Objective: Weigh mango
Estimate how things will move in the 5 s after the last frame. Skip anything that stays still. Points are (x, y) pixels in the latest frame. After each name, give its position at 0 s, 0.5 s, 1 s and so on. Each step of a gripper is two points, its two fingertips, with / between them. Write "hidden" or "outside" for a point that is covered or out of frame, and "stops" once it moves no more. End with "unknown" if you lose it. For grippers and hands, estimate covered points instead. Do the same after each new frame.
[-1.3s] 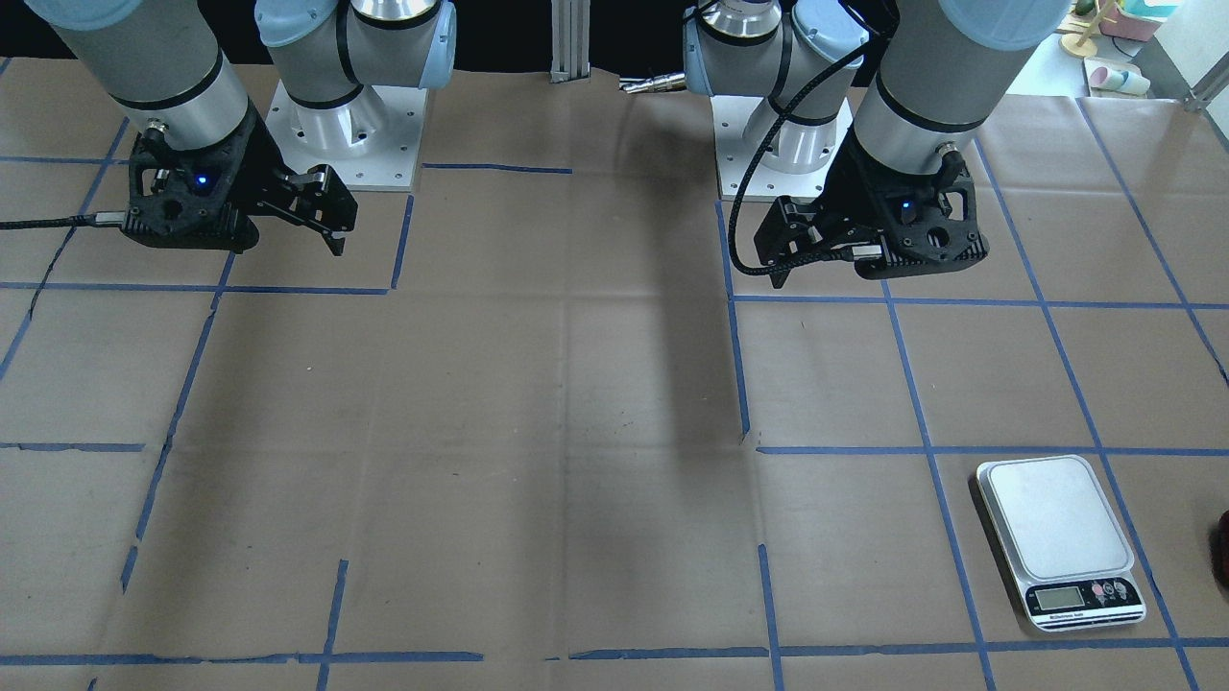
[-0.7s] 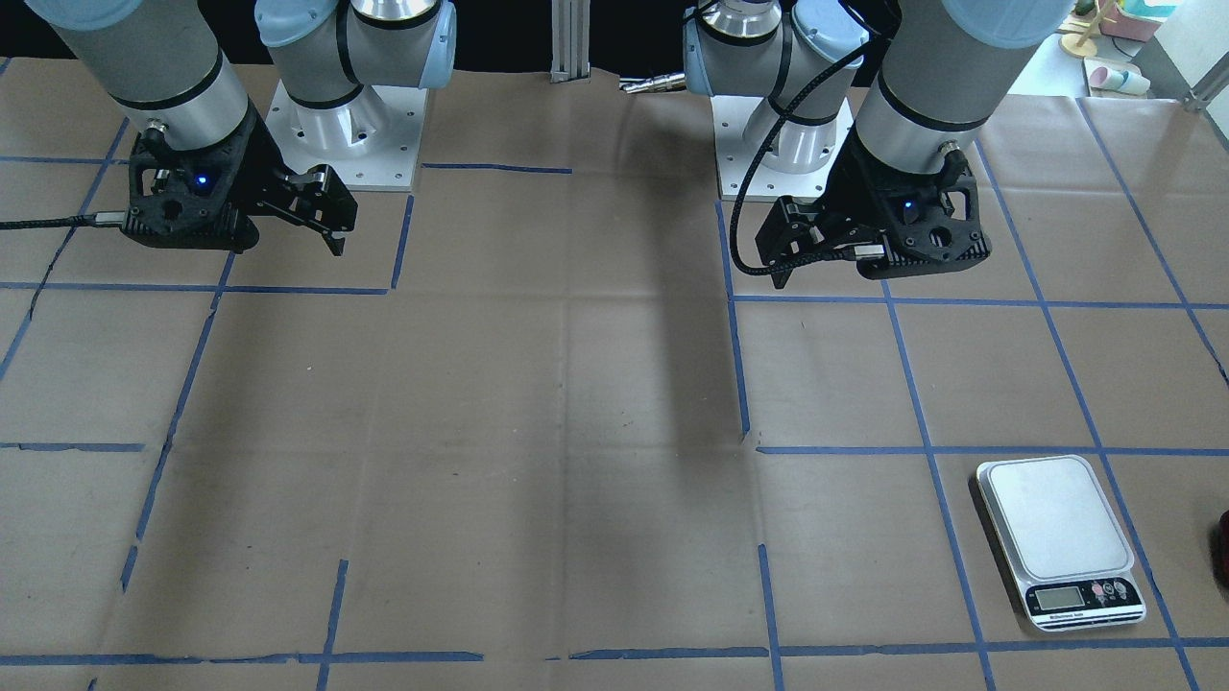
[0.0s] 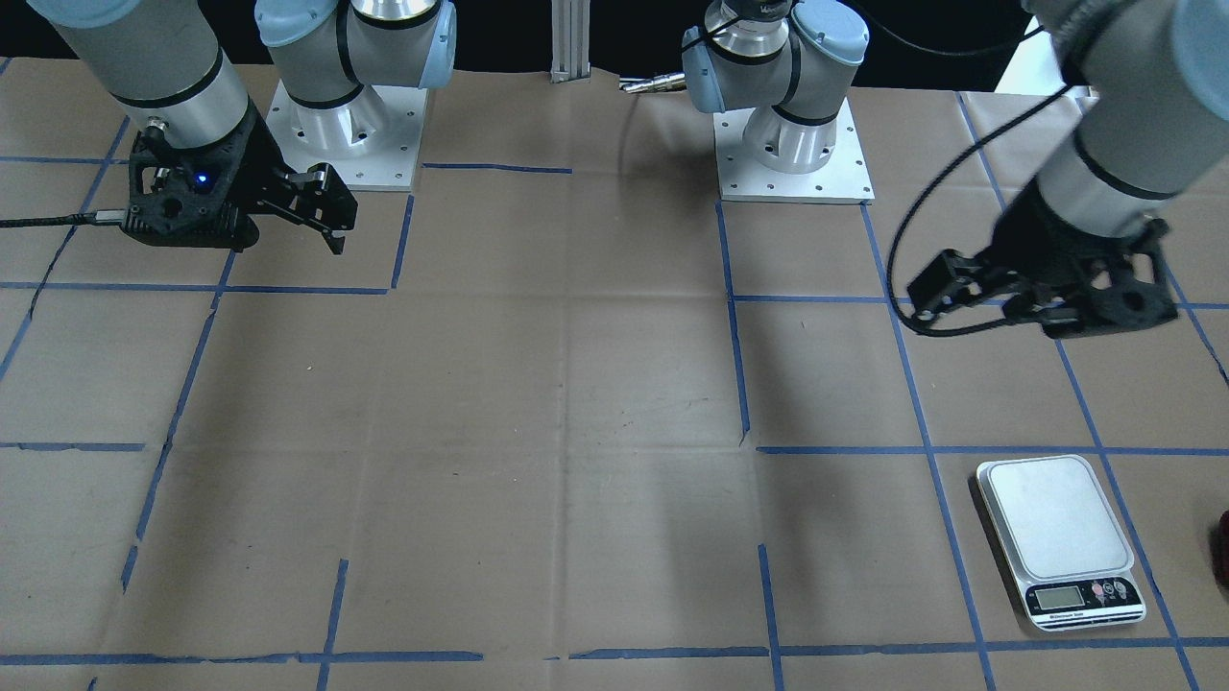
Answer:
red-yellow mango: (1227, 553) (1227, 553) (1227, 553) (1227, 553) (1227, 553) (1227, 553) (1227, 553) (1227, 553) hidden hidden (1148, 564)
robot's left gripper: (997, 319)/(914, 328) (1178, 410)/(1100, 410) outside/(1189, 459) outside/(1218, 513) outside/(1207, 533) outside/(1220, 547) outside/(1220, 554) outside/(1216, 558) outside/(1219, 557) outside (1184, 546)/(1133, 540)

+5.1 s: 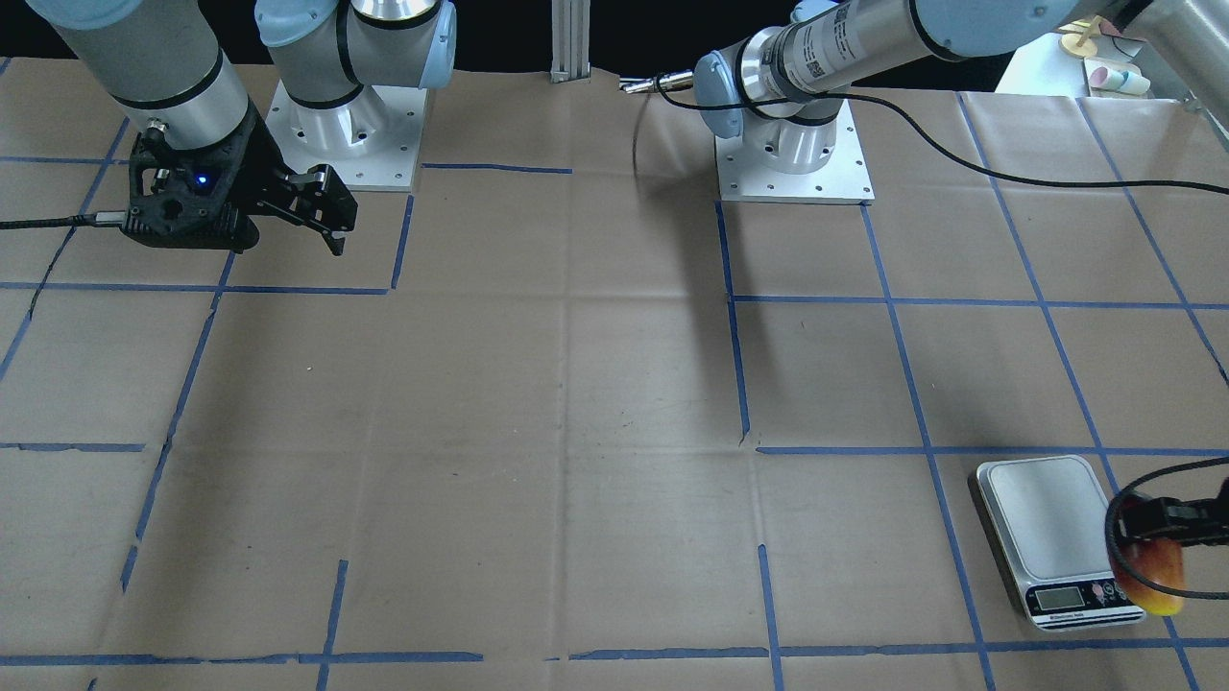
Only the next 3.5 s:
red-yellow mango: (1148, 564) (1120, 548) (1093, 532) stops
robot's left gripper: (1164, 539)/(1114, 534) (1087, 513)/(1040, 511) (1100, 518)/(1053, 517) (1133, 487)/(1065, 487) (1117, 388)/(1038, 395) (981, 281)/(894, 288) (885, 261)/(798, 270) (870, 265)/(784, 272)

